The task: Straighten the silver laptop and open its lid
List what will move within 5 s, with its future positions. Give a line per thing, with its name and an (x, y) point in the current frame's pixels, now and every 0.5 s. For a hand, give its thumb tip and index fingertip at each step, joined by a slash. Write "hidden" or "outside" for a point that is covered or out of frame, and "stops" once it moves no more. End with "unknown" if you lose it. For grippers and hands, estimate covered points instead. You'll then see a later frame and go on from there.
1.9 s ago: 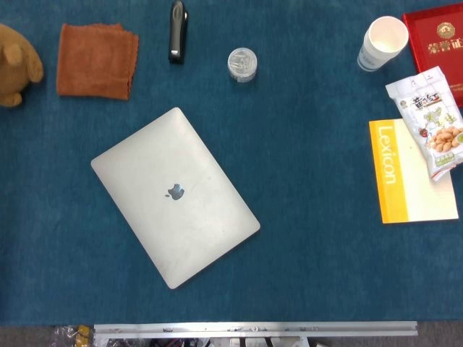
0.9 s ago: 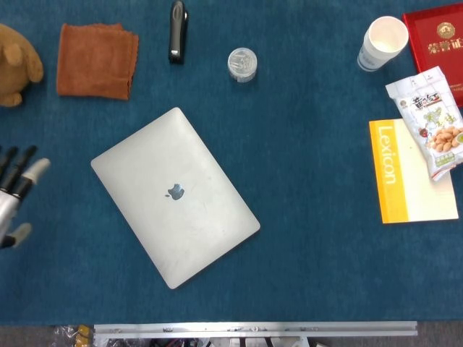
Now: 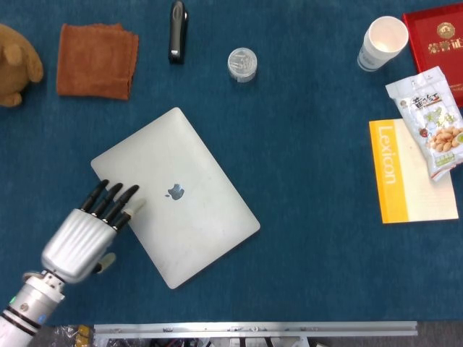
silver laptop: (175, 197) (175, 197) (175, 197) (175, 197) (178, 195) (184, 191) (192, 184) (199, 175) (204, 166) stops
left robot hand: (113, 256)/(143, 201) (129, 252)/(161, 201) (135, 255)/(167, 203) (141, 254)/(173, 203) (150, 253)/(183, 203) (163, 251)/(198, 201) (178, 244)/(213, 195) (190, 235)/(224, 186) (200, 227)/(236, 177) (178, 209)/(213, 160) (209, 188)/(219, 136)

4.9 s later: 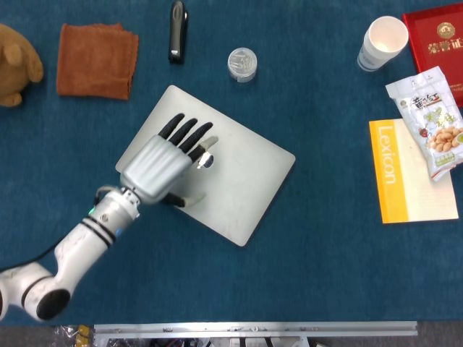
silver laptop: (205, 165) (205, 165) (205, 165) (205, 165) (204, 166) (199, 168) (192, 174) (187, 180) (184, 184) stops
left robot hand: (203, 195)/(216, 139) (229, 158)/(232, 124) (229, 135)/(229, 105) (212, 125)/(208, 95) (204, 125)/(200, 96) (191, 127)/(187, 98) (172, 131)/(166, 103) (157, 138)/(151, 110) (147, 147)/(141, 118) (139, 152)/(132, 123) (119, 151)/(120, 104)

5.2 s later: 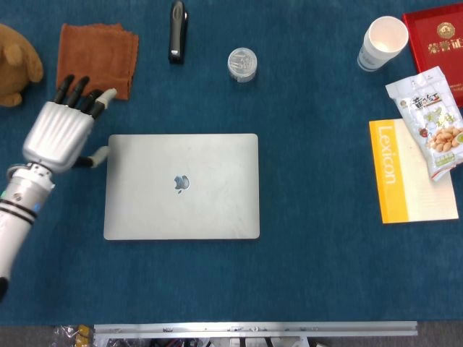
silver laptop: (182, 187) (182, 187) (182, 187) (182, 187) (182, 187) (194, 186) (210, 185) (223, 183) (234, 181) (239, 181) (239, 181)
left robot hand: (108, 149)/(114, 91) (87, 175)/(116, 118) (96, 190)/(130, 138) (103, 191)/(139, 142) (104, 190)/(143, 142) (116, 192)/(153, 143) (132, 192)/(171, 145) (145, 191)/(186, 145) (154, 189)/(197, 144) (144, 182)/(184, 135) (93, 177)/(119, 117)

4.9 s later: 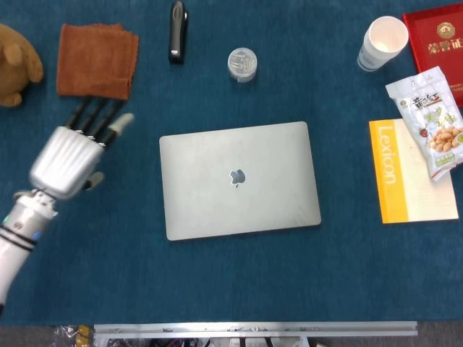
silver laptop: (239, 181) (239, 181) (239, 181) (239, 181) (239, 181) (239, 181) (239, 181) (239, 180) (236, 173) (230, 165) (229, 157)
left robot hand: (102, 175)/(132, 116) (59, 188)/(68, 119) (28, 199)/(24, 124) (19, 203)/(14, 128) (9, 207)/(3, 133) (3, 209)/(0, 136) (0, 211)/(0, 137) (0, 212)/(0, 139) outside outside outside
right robot hand: outside outside (406, 208)/(395, 137) (322, 237)/(292, 171) (281, 244)/(243, 185) (258, 240)/(220, 188) (247, 238)/(209, 188) (244, 235)/(208, 184) (237, 227)/(204, 187) (229, 217)/(194, 179) (227, 203)/(192, 165)

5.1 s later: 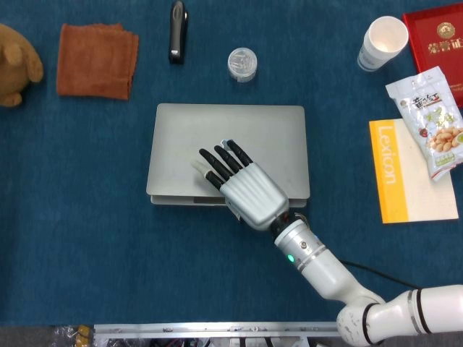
left robot hand: outside outside (38, 258)/(61, 200) (77, 274)/(101, 207) (106, 277)/(134, 211) (128, 272)/(157, 208) (141, 268)/(170, 207) (150, 268)/(179, 208) stops
right robot hand: (226, 200)/(192, 162) (224, 190)/(189, 152) (222, 187)/(188, 148) (221, 185)/(186, 146) (220, 183)/(186, 143) (220, 181)/(186, 141) (219, 181)/(185, 142) (220, 181)/(186, 141) (226, 176)/(193, 133) (233, 159)/(199, 111) (245, 134)/(214, 82)

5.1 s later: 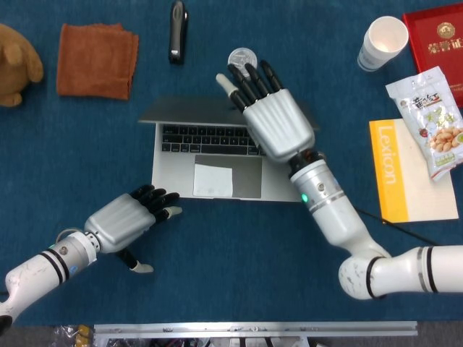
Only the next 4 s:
silver laptop: (228, 146) (228, 138) (229, 124) (229, 115) stops
left robot hand: (152, 269)/(181, 210) (152, 269)/(181, 210) (153, 270)/(181, 211) (151, 269)/(179, 209) (136, 251)/(159, 189) (80, 216)/(92, 145) (25, 197)/(30, 121) outside outside
right robot hand: (247, 128)/(218, 76) (266, 91)/(241, 40) (283, 62)/(266, 14) (292, 46)/(278, 0) (305, 49)/(290, 0) (375, 70)/(360, 11) (443, 93)/(432, 27) outside outside

